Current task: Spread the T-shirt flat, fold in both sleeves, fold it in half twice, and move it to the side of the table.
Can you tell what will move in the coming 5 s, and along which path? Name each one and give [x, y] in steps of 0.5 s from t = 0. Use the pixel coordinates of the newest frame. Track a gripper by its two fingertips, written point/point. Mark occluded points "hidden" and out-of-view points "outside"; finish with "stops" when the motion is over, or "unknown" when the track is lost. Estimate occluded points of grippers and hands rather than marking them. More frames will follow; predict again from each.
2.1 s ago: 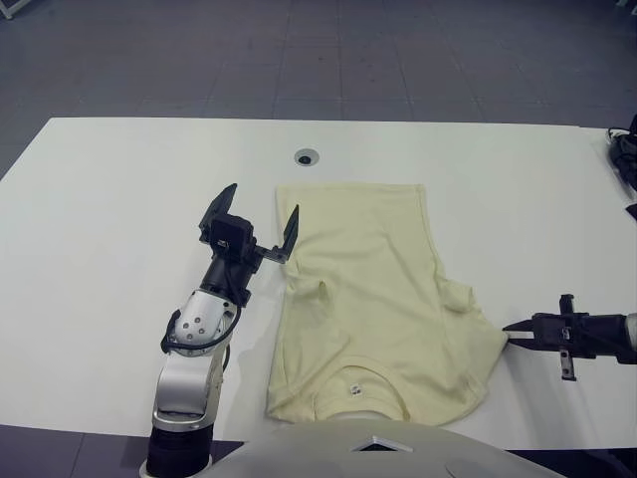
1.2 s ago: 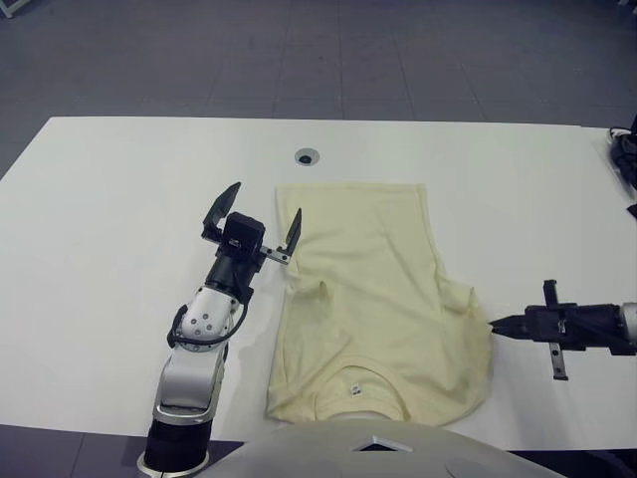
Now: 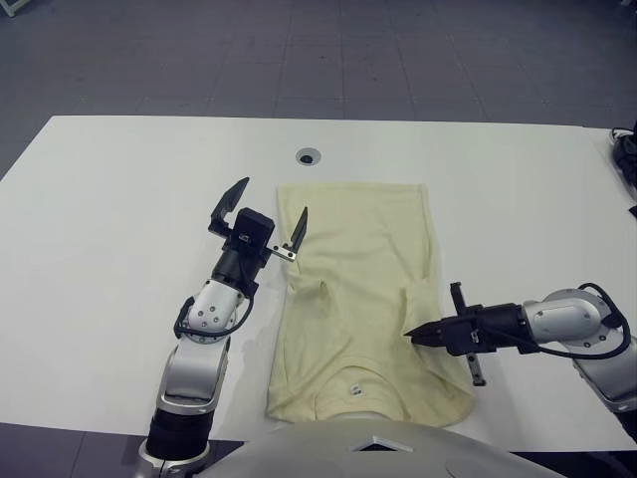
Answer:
left gripper: [249, 177]/[307, 207] [249, 177]/[307, 207] [253, 177]/[310, 208] [254, 179]/[310, 209] [251, 179]/[308, 210] [250, 182]/[307, 212] [249, 181]/[306, 211] [250, 182]/[306, 213] [264, 194]/[313, 231] [288, 224]/[320, 271] [300, 227]/[319, 274]
right gripper: [404, 335]/[411, 342] [390, 325]/[397, 331] [390, 337]/[392, 348] [408, 273]/[402, 310] [437, 302]/[436, 355] [454, 306]/[450, 363] [449, 317]/[446, 377] [443, 327]/[442, 390] [449, 313]/[446, 376] [437, 274]/[426, 335] [395, 240]/[386, 292]

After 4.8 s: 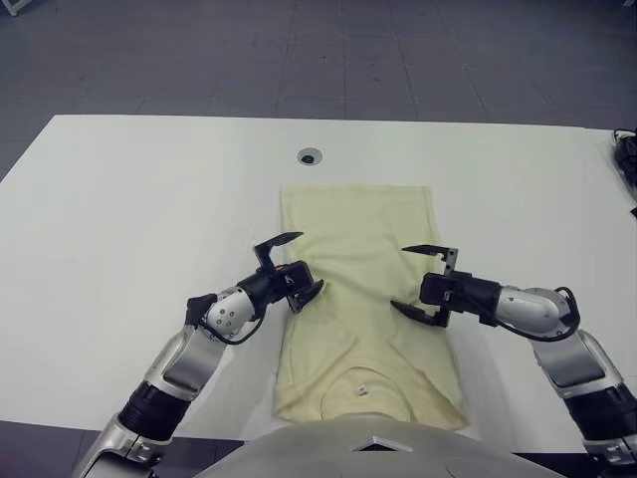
pale yellow T-shirt: [364, 309] [354, 285] stops
left gripper: [304, 233]/[323, 281] [294, 217]/[313, 264] [297, 199]/[323, 246] [294, 252]/[309, 306] [291, 305]/[295, 366] [289, 340]/[286, 398] [288, 347]/[286, 387] [286, 354]/[285, 375] [286, 358]/[285, 368] [290, 360]/[289, 370] [292, 367]/[291, 377]
right gripper: [401, 249]/[390, 302] [385, 227]/[379, 277] [396, 213]/[376, 264] [411, 207]/[383, 256] [425, 200]/[391, 249] [432, 199]/[394, 247] [426, 205]/[390, 254] [420, 212]/[386, 262] [421, 237]/[396, 291] [441, 315]/[441, 384] [439, 350]/[441, 411]

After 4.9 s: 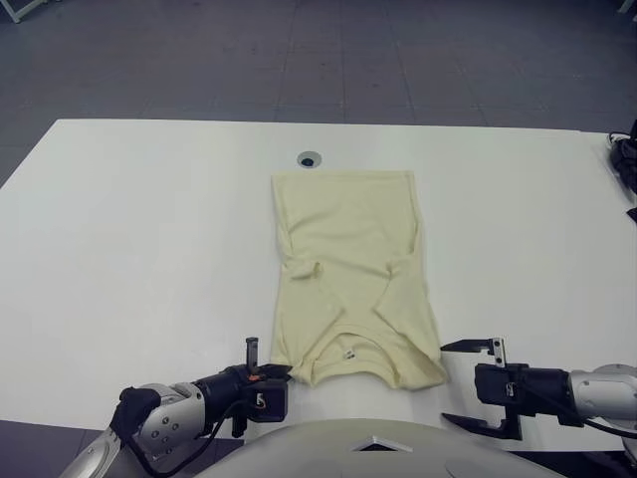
pale yellow T-shirt: [352, 280] [352, 282] [351, 284] [350, 289] [350, 299] [350, 309] [346, 282] [344, 263] [345, 258] [346, 254] [346, 253]
left gripper: [293, 366]/[292, 376] [292, 368]/[291, 378] [291, 370]/[290, 379] [289, 372]/[288, 382] [284, 375]/[283, 385] [279, 377]/[279, 388] [262, 261]/[266, 269] [270, 220]/[274, 227] [285, 212]/[287, 218] [296, 201]/[298, 209] [285, 181]/[298, 201]
right gripper: [440, 349]/[442, 414] [435, 354]/[438, 398] [431, 360]/[434, 382] [434, 364]/[437, 373] [448, 366]/[452, 375] [463, 367]/[467, 377] [397, 256]/[401, 263] [406, 219]/[408, 226] [410, 210]/[411, 217] [410, 204]/[410, 212] [404, 197]/[399, 216]

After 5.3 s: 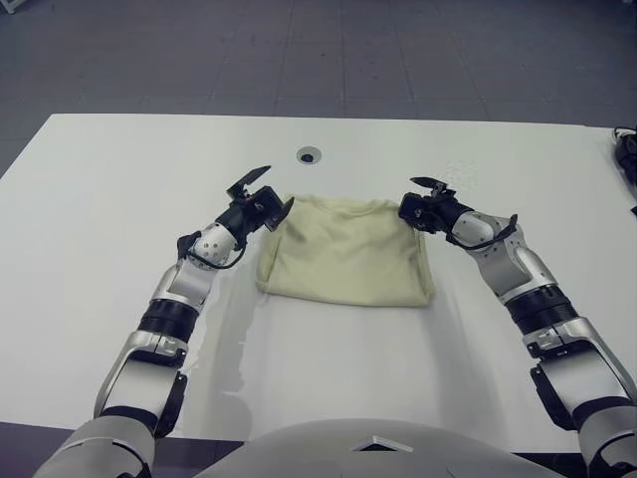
pale yellow T-shirt: [346, 253] [346, 253] [341, 255] [346, 276] [353, 327] [354, 339] [351, 335] [348, 303] stops
left gripper: [271, 166]/[294, 197] [271, 186]/[304, 233] [275, 219]/[297, 266] [253, 228]/[277, 276] [266, 157]/[311, 212] [262, 153]/[309, 207] [250, 160]/[298, 211] [258, 182]/[295, 234] [287, 249]/[301, 310] [306, 325]/[300, 392] [294, 335]/[286, 390]
right gripper: [410, 179]/[399, 214] [424, 144]/[392, 194] [388, 183]/[384, 230] [389, 224]/[400, 270] [366, 301]/[388, 358] [355, 225]/[355, 283] [321, 216]/[324, 268] [330, 194]/[327, 242] [365, 176]/[347, 234] [423, 251]/[408, 312] [411, 311]/[409, 374]

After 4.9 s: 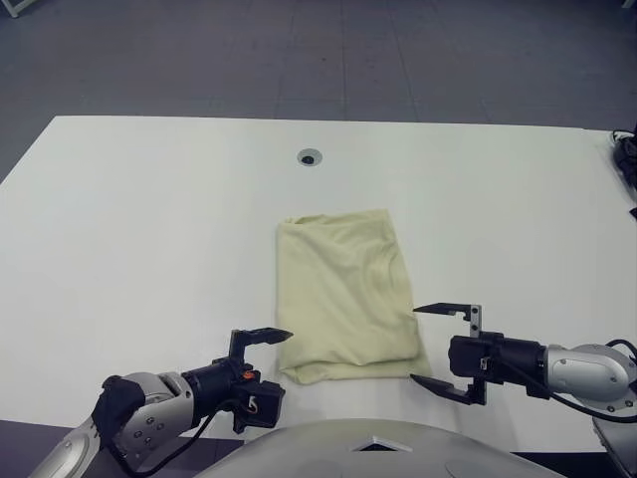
pale yellow T-shirt: [347, 300] [346, 299] [345, 298] [344, 298] [345, 297] [348, 301] [359, 342] [362, 328] [367, 308] [373, 289] [377, 282]
left gripper: [294, 334]/[285, 391] [296, 343]/[290, 384] [299, 352]/[295, 376] [301, 360]/[299, 369] [301, 360]/[299, 369] [301, 362]/[299, 372] [297, 395]/[295, 406] [296, 329]/[297, 339] [305, 282]/[308, 292] [316, 246]/[320, 255] [322, 236]/[326, 245]
right gripper: [413, 310]/[410, 374] [405, 314]/[406, 373] [396, 319]/[402, 371] [390, 326]/[399, 367] [396, 342]/[401, 359] [406, 356]/[410, 364] [437, 396]/[439, 407] [417, 321]/[417, 333] [413, 279]/[412, 289] [416, 251]/[415, 260] [426, 244]/[424, 253]

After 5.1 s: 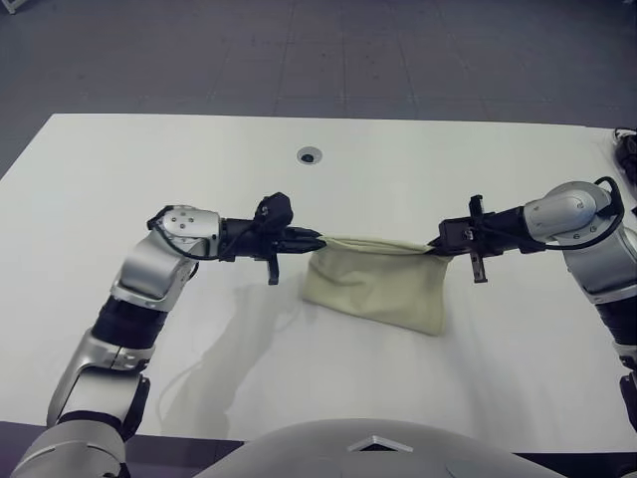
pale yellow T-shirt: [378, 282] [383, 276] [394, 265] [398, 260] [398, 260] [399, 261] [396, 311] [388, 353] stops
left gripper: [322, 235]/[326, 244] [326, 223]/[330, 230] [325, 200]/[344, 222] [316, 209]/[350, 246] [322, 224]/[355, 263] [317, 216]/[353, 253] [319, 214]/[356, 250] [334, 222]/[369, 263] [357, 242]/[386, 291] [337, 239]/[364, 280] [323, 228]/[353, 265]
right gripper: [428, 244]/[426, 253] [431, 245]/[429, 253] [435, 217]/[425, 238] [443, 186]/[421, 226] [446, 163]/[418, 210] [447, 206]/[417, 252] [424, 258]/[416, 310] [412, 294]/[415, 353] [414, 292]/[418, 351] [411, 293]/[415, 352] [409, 294]/[414, 352]

